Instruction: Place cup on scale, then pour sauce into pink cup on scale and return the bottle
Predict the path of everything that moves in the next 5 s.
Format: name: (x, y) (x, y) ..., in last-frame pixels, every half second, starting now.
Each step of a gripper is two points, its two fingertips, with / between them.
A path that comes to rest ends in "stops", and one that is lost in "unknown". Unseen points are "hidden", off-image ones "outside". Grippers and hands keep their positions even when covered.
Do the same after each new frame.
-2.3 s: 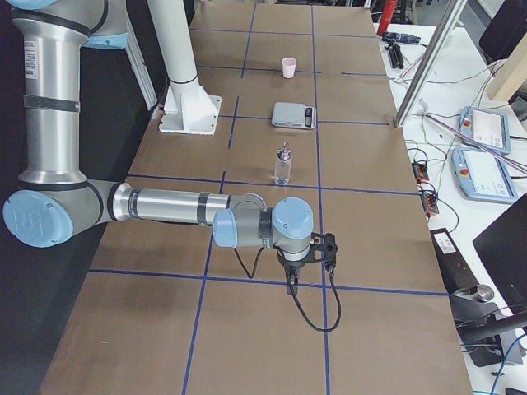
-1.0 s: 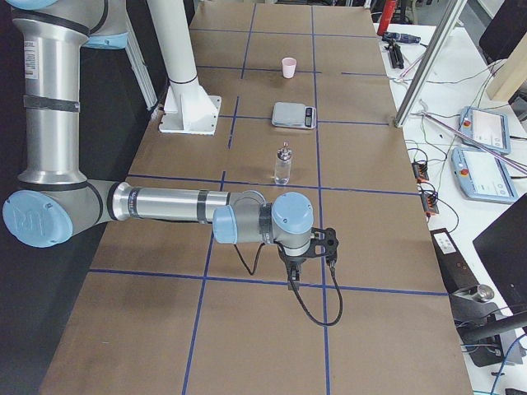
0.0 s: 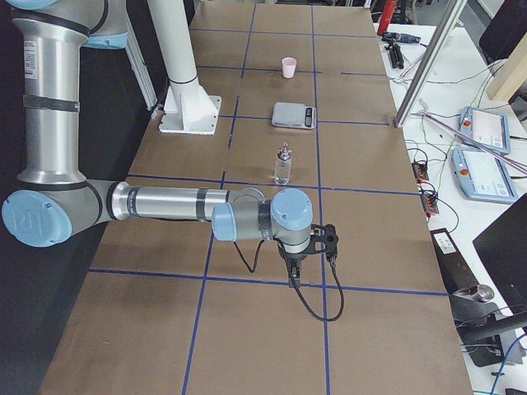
robot's left gripper: outside (301, 5)/(301, 11) (291, 27)/(292, 33) (285, 43)/(288, 50) (287, 50)/(290, 58) (288, 54)/(291, 62) (288, 56)/(291, 64) (286, 58)/(288, 66) (286, 62)/(287, 66) (286, 63)/(286, 63) (285, 56)/(285, 57)
robot's right gripper: (294, 250)/(295, 280) (295, 244)/(297, 274) (295, 242)/(297, 271) (295, 242)/(296, 271) (293, 241)/(294, 271) (293, 240)/(295, 270) (293, 241)/(295, 270) (293, 242)/(294, 271) (293, 242)/(295, 271) (294, 241)/(296, 270) (296, 235)/(299, 264)

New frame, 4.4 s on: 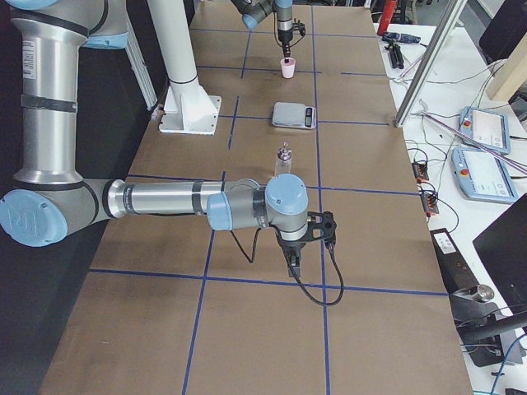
pink cup: (287, 67) (289, 64) (290, 62) (294, 79) (292, 96) (291, 100) stops
robot's left gripper: (286, 64)/(286, 64) (284, 57)/(284, 57) (288, 60)/(289, 60) (291, 77)/(291, 77) (289, 93)/(289, 93) (286, 97)/(287, 97) (287, 99)/(287, 100) (284, 90)/(291, 97) (284, 77)/(291, 84) (287, 63)/(293, 70) (292, 56)/(297, 64)
robot's right gripper: (294, 241)/(295, 271) (295, 239)/(296, 268) (296, 221)/(300, 249) (294, 213)/(297, 241) (293, 177)/(293, 204) (292, 159)/(288, 184) (290, 155)/(287, 179) (288, 147)/(284, 171) (278, 129)/(273, 150) (265, 128)/(260, 146) (255, 134)/(251, 151)

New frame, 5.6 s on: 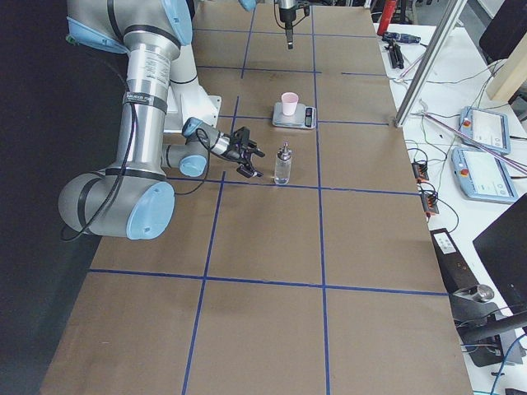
robot's left gripper: (290, 43)/(291, 51) (293, 34)/(292, 43) stops
robot's right gripper: (263, 157)/(262, 175) (266, 165)/(266, 184) (269, 162)/(270, 179) (271, 161)/(272, 178) (276, 162)/(277, 178) (279, 160)/(280, 176) (283, 161)/(284, 177) (285, 158)/(286, 174) (286, 158)/(287, 174) (290, 159)/(291, 170) (296, 146)/(297, 158)

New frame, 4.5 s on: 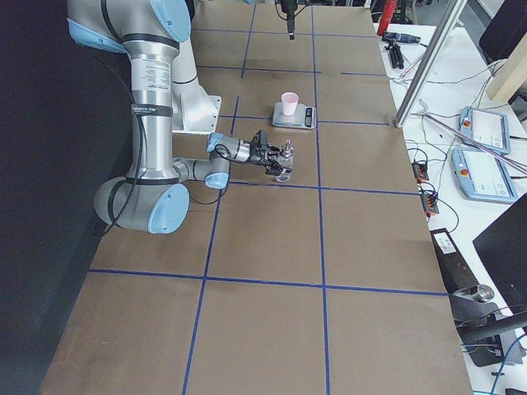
clear sauce bottle with metal spout: (285, 163) (290, 158) (295, 153) (300, 148) (304, 136) (306, 125) (305, 121) (304, 120) (302, 118) (299, 116) (299, 110)
robot's left gripper: (293, 33)/(293, 41) (294, 31)/(293, 40) (295, 28)/(294, 37) (299, 22)/(297, 31) (307, 6)/(302, 17) outside/(307, 4) outside/(311, 0) outside stops
robot's right gripper: (291, 158)/(291, 170) (296, 145)/(297, 157) (301, 142)/(303, 152) (305, 148)/(309, 152) (308, 135)/(312, 137) (310, 127)/(314, 127) (311, 123)/(315, 122) (308, 121)/(312, 119) (304, 121)/(308, 118) (303, 116)/(306, 111) (303, 113)/(306, 104)

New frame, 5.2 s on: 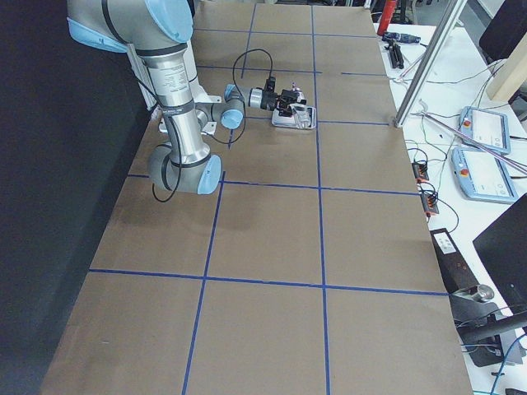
clear sauce bottle with metal spout: (299, 108) (299, 108) (299, 109) (300, 109) (299, 109) (299, 107) (298, 106) (297, 105) (296, 101) (295, 98) (293, 96)
robot's right gripper: (304, 113)/(306, 103) (304, 114)/(306, 102) (304, 114)/(306, 101) (304, 113)/(306, 101) (304, 112)/(306, 100) (304, 111)/(306, 99) (304, 109)/(306, 98) (303, 109)/(305, 98) (301, 108)/(303, 97) (300, 102)/(303, 94) (299, 99)/(302, 97)

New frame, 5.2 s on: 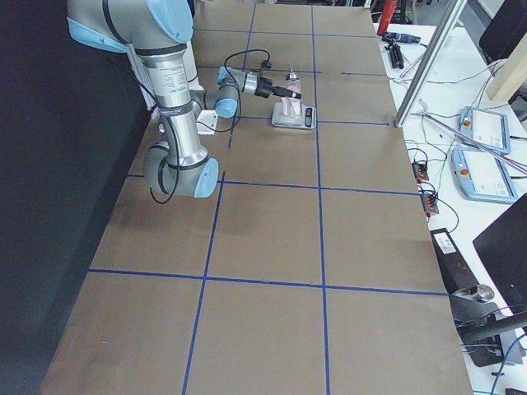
clear sauce bottle with metal spout: (292, 95) (290, 110) (290, 126) (290, 143) (291, 154) (291, 158) (291, 162) (290, 164) (289, 166) stops
robot's right gripper: (297, 98)/(300, 98) (294, 109)/(296, 115) (298, 124)/(298, 134) (297, 139)/(295, 149) (298, 154)/(295, 165) (298, 158)/(296, 169) (297, 159)/(295, 171) (295, 164)/(292, 175) stops

